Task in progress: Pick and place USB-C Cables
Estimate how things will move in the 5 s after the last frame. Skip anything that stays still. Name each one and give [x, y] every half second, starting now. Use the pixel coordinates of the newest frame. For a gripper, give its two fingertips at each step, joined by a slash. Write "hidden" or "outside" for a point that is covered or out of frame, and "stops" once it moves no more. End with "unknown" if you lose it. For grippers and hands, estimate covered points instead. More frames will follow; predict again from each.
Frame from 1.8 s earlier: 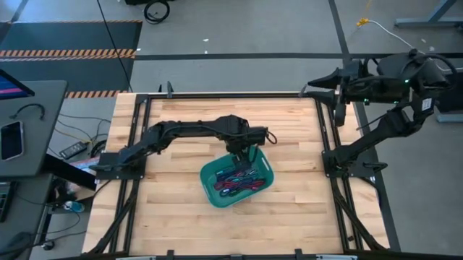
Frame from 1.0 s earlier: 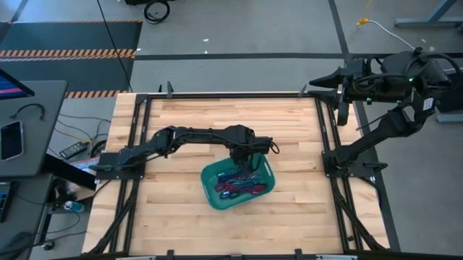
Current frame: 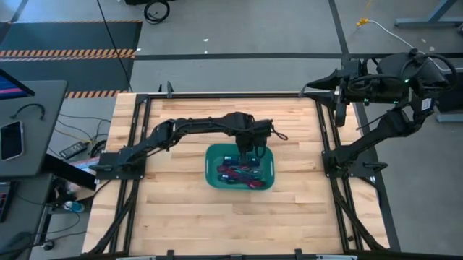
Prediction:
robot's left gripper: [248, 148]/[248, 148] [246, 141]/[246, 141] [246, 140]/[246, 143] [245, 138]/[245, 143] [237, 129]/[238, 135] [202, 129]/[203, 135] [156, 141]/[153, 150] [118, 137]/[112, 146] [115, 138]/[110, 146] [142, 160]/[137, 166] [156, 158]/[153, 165]
robot's right gripper: [306, 95]/[307, 86] [305, 95]/[307, 86] [305, 95]/[307, 86] [305, 95]/[307, 86] [305, 92]/[306, 83] [308, 88]/[309, 78] [322, 85]/[324, 75] [337, 87]/[338, 78] [341, 94]/[342, 85] [320, 124]/[319, 117] [304, 139]/[303, 133]

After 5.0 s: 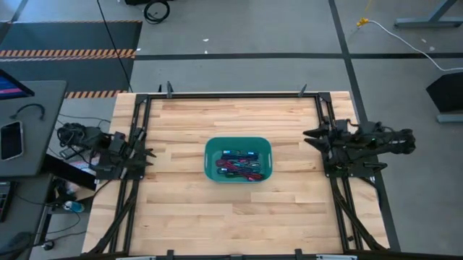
robot's left gripper: [156, 158]/[153, 165] [170, 170]/[166, 176] [173, 180]/[170, 184] [181, 155]/[180, 161] [181, 152]/[179, 158] [179, 151]/[178, 156] [179, 151]/[177, 156] [180, 154]/[179, 156] [180, 156]/[180, 157] [184, 162]/[184, 162] [184, 164]/[184, 164]
robot's right gripper: [304, 139]/[303, 133] [293, 146]/[292, 140] [292, 147]/[291, 141] [290, 139]/[291, 134] [289, 139]/[290, 133] [288, 139]/[290, 134] [287, 139]/[289, 134] [287, 140]/[287, 139] [285, 143]/[285, 142] stops

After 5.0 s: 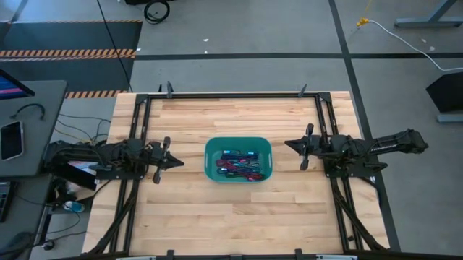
robot's left gripper: [184, 164]/[184, 164] [184, 165]/[183, 166] [179, 164]/[179, 165] [181, 174]/[181, 174] [182, 171]/[182, 172] stops
robot's right gripper: [284, 142]/[284, 141] [284, 142]/[285, 141] [285, 143]/[285, 142] [285, 150]/[285, 149] [285, 153]/[285, 152] stops

